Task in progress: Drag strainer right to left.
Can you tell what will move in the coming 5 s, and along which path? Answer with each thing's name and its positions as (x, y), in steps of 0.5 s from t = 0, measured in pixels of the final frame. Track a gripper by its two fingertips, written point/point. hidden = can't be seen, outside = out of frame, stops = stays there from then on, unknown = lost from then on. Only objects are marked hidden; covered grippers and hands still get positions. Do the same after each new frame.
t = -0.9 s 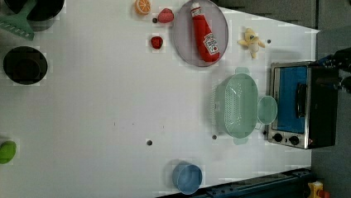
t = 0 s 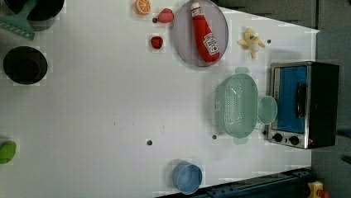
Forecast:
green oval strainer: (236, 106) (236, 106) (236, 106) (236, 106) (231, 105) (224, 105) (214, 104) (197, 105) (180, 106) (166, 106) (152, 105)
black two-finger gripper: (341, 158)/(349, 182) (264, 121)/(272, 144) (232, 97)/(239, 120) (227, 95)/(228, 117) (220, 96)/(220, 117) (212, 95)/(212, 117) (202, 95)/(202, 116) (182, 94)/(184, 116) (161, 94)/(163, 117) (145, 93)/(147, 118) (130, 92)/(132, 120)

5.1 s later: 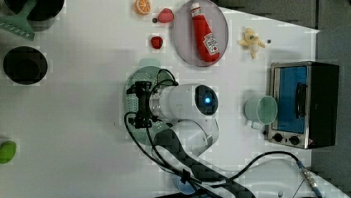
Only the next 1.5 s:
black two-finger gripper: (127, 92)/(128, 120) (132, 89)/(137, 118) (142, 86)/(151, 116) (148, 85)/(160, 115)

